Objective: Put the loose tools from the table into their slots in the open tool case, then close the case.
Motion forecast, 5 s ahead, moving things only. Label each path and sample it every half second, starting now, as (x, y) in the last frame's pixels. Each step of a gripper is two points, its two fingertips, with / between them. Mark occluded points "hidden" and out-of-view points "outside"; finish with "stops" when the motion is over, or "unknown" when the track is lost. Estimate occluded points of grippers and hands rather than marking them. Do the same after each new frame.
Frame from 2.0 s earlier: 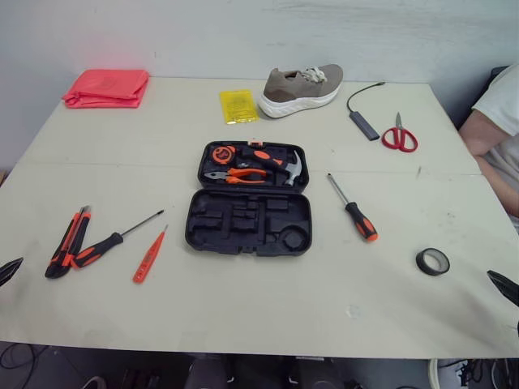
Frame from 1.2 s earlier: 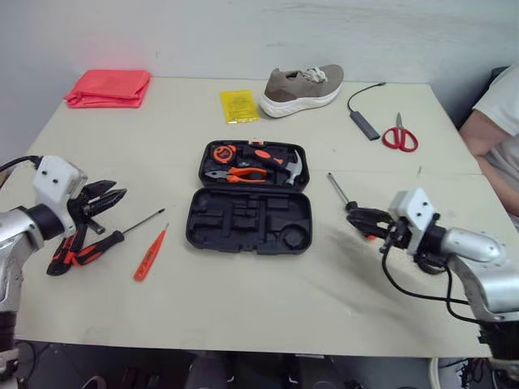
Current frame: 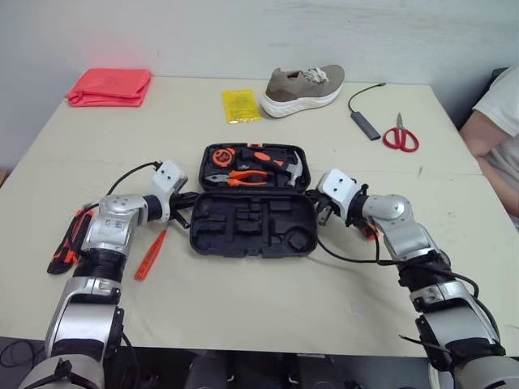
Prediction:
black plastic tool case: (254, 202) (263, 233) (264, 247) (265, 253) (266, 253) (264, 255) (263, 255) (264, 254) stops
black and orange Phillips screwdriver: hidden hidden hidden (114, 241) (115, 240) (112, 242) (110, 243) (124, 224) (198, 226) (245, 240) (250, 246)
left gripper: (200, 194)/(200, 198) (207, 221)/(206, 226) (205, 232)/(205, 237) (96, 253)/(96, 256) outside (69, 240)/(95, 265) (87, 238)/(109, 262) (112, 222)/(125, 239) (183, 226)/(185, 239) (228, 239)/(225, 250) (233, 244)/(230, 254)
right gripper: (305, 194)/(307, 191) (312, 223)/(314, 219) (321, 234)/(323, 230) (388, 251)/(404, 233) (425, 263)/(455, 232) (362, 267)/(381, 225) (332, 277)/(345, 228) (334, 277)/(348, 229) (342, 267)/(358, 224) (344, 262)/(361, 220) (342, 259)/(360, 218)

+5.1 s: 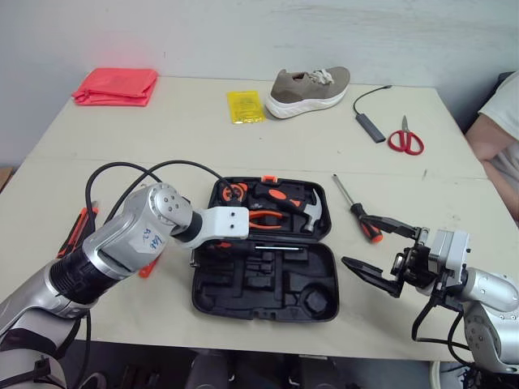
black plastic tool case: (268, 251) (268, 247) (268, 245) (268, 245) (270, 245) (273, 253) (279, 251) (277, 247) stops
black and orange Phillips screwdriver: (251, 247) (254, 244) (256, 241) (258, 242) (261, 243) (266, 249) (271, 248) (268, 245) (268, 245) (269, 246) (265, 246)
black and orange flathead screwdriver: (361, 213) (361, 213) (361, 213) (361, 213) (362, 215) (364, 223) (366, 223) (365, 219) stops
black and orange utility knife: (77, 237) (77, 237) (77, 237) (77, 237) (80, 237) (93, 241) (92, 240) (85, 241) (84, 241) (88, 238) (83, 241)
left gripper: (234, 245)/(231, 254) (246, 244)/(243, 255) (252, 240)/(250, 249) (251, 232)/(250, 236) (262, 236)/(261, 240) (270, 244)/(269, 249) (274, 241)/(273, 245) (274, 221)/(272, 226) (273, 237)/(272, 241) (279, 243)/(277, 247) (236, 213)/(244, 230)
right gripper: (341, 259)/(359, 217) (342, 264)/(359, 222) (343, 268)/(360, 226) (344, 270)/(362, 229) (342, 266)/(362, 226) (340, 260)/(360, 219) (336, 256)/(357, 217) (335, 255)/(355, 216) (335, 259)/(354, 218) (335, 259)/(356, 219) (384, 261)/(413, 231)

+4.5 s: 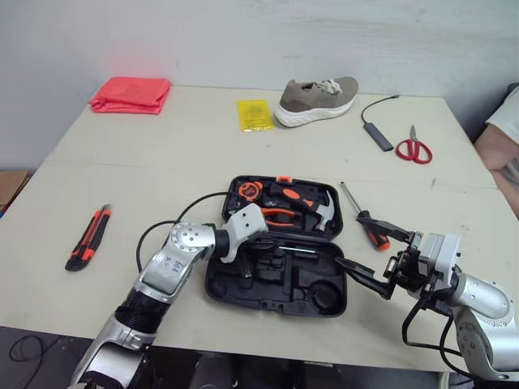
black plastic tool case: (279, 248) (276, 248) (273, 247) (266, 246) (264, 246) stops
black and orange Phillips screwdriver: (269, 246) (265, 246) (260, 246) (254, 246) (252, 246) stops
black and orange flathead screwdriver: (367, 220) (365, 218) (361, 216) (354, 213) (352, 212) (354, 212) (356, 212) (356, 203) (359, 217) (344, 209) (324, 195)
orange voltage tester pen: hidden hidden (156, 259) (149, 262) (147, 265) stops
black and orange utility knife: (88, 238) (83, 241) (78, 244) (68, 250) (64, 252) (66, 251) (66, 251) (66, 251) (66, 251) (64, 252) (62, 253)
left gripper: (279, 243)/(277, 247) (236, 213)/(244, 230) (162, 204)/(182, 231) (106, 228)/(132, 260) (175, 223)/(192, 264) (211, 222)/(224, 269) (212, 224)/(224, 272) (217, 221)/(228, 271) (219, 222)/(229, 273) (212, 227)/(222, 278) (203, 233)/(212, 285)
right gripper: (335, 259)/(356, 219) (384, 261)/(413, 231) (436, 272)/(474, 252) (422, 264)/(459, 246) (367, 234)/(395, 216) (351, 224)/(372, 211) (358, 222)/(371, 214) (359, 216)/(372, 207) (356, 234)/(376, 220) (345, 228)/(363, 212) (333, 216)/(345, 199)

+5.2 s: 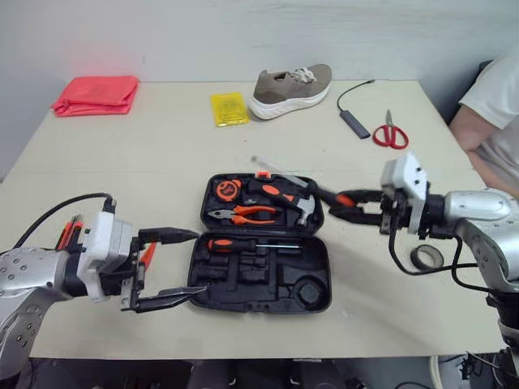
black plastic tool case: (261, 245) (261, 244) (260, 244) (259, 245) (258, 245) (257, 245) (256, 246) (252, 246) stops
black and orange Phillips screwdriver: (249, 245) (248, 244) (248, 244) (247, 245) (246, 245) (245, 245) (244, 246) (240, 246) stops
black and orange flathead screwdriver: (316, 190) (295, 236) (285, 255) (281, 256) (278, 257) (276, 258) (274, 259) (270, 259) stops
orange voltage tester pen: (144, 264) (142, 264) (142, 264) (141, 264) (141, 264) (140, 265) (139, 265) (136, 267) (133, 268) stops
black and orange utility knife: (61, 253) (60, 252) (59, 253) (58, 253) (57, 254) (57, 255) (56, 256) (52, 258) (48, 260) (50, 258) (47, 261)
left gripper: (200, 235)/(208, 288) (178, 244)/(186, 295) (171, 245)/(180, 294) (174, 241)/(185, 288) (176, 240)/(187, 287) (177, 240)/(189, 286) (178, 241)/(191, 286) (177, 243)/(190, 288) (150, 246)/(168, 287) (49, 252)/(86, 280) outside
right gripper: (328, 211)/(337, 194) (312, 248)/(315, 232) (302, 264)/(304, 248) (298, 264)/(300, 249) (287, 263)/(289, 251) (274, 261)/(276, 252) (263, 260)/(264, 254) (258, 262)/(260, 255) (269, 255)/(270, 248) (353, 227)/(360, 212) (444, 244)/(471, 212)

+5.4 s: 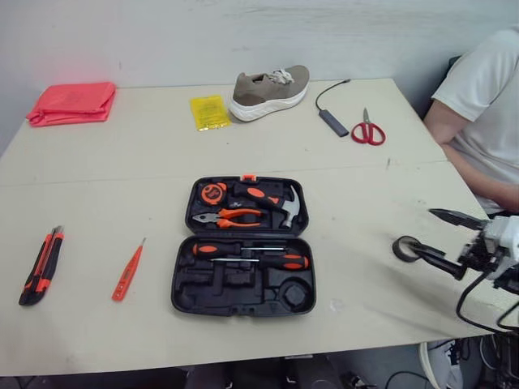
black plastic tool case: (245, 247) (251, 247) stops
black and orange Phillips screwdriver: (234, 249) (240, 247) (245, 247) stops
orange voltage tester pen: (128, 272) (136, 266) (142, 263) (144, 264) (178, 268) (228, 269) (227, 262) stops
black and orange utility knife: (42, 267) (51, 259) (59, 255) (61, 257) (58, 256) stops
left gripper: outside outside (121, 263)/(154, 270) (135, 266)/(154, 271) (168, 267)/(175, 275) (214, 262)/(217, 277) (218, 255)/(221, 268) (220, 255)/(221, 266) (222, 255)/(221, 264) stops
right gripper: (408, 245)/(429, 210) (350, 268)/(360, 220) (314, 283)/(318, 227) (316, 283)/(321, 230) (323, 279)/(327, 228) (324, 275)/(328, 224) (326, 276)/(330, 226) (327, 277)/(331, 228) (327, 279)/(333, 230) (328, 280)/(334, 232) (329, 282)/(335, 234)

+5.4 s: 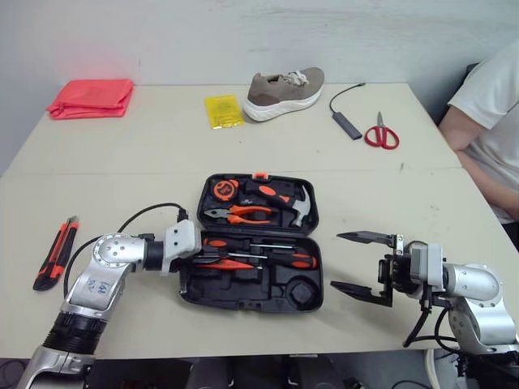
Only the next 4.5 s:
black and orange utility knife: (57, 254) (60, 254) (55, 256) (49, 261) (44, 265) (50, 261) (63, 245) (80, 216) (216, 262) (230, 303)
left gripper: (227, 254)/(221, 259) (232, 258)/(226, 262) (188, 233)/(190, 238) outside (2, 271)/(30, 269) (20, 269)/(57, 266) (51, 254)/(80, 256) (67, 225)/(89, 235) (200, 257)/(211, 284) (212, 295)/(212, 316)
right gripper: (330, 283)/(337, 235) (329, 280)/(337, 233) (420, 268)/(443, 229) (460, 274)/(490, 242) (381, 264)/(401, 225) (319, 264)/(331, 215) (319, 266)/(330, 218) (321, 262)/(334, 215) (327, 281)/(331, 232) (332, 280)/(340, 233)

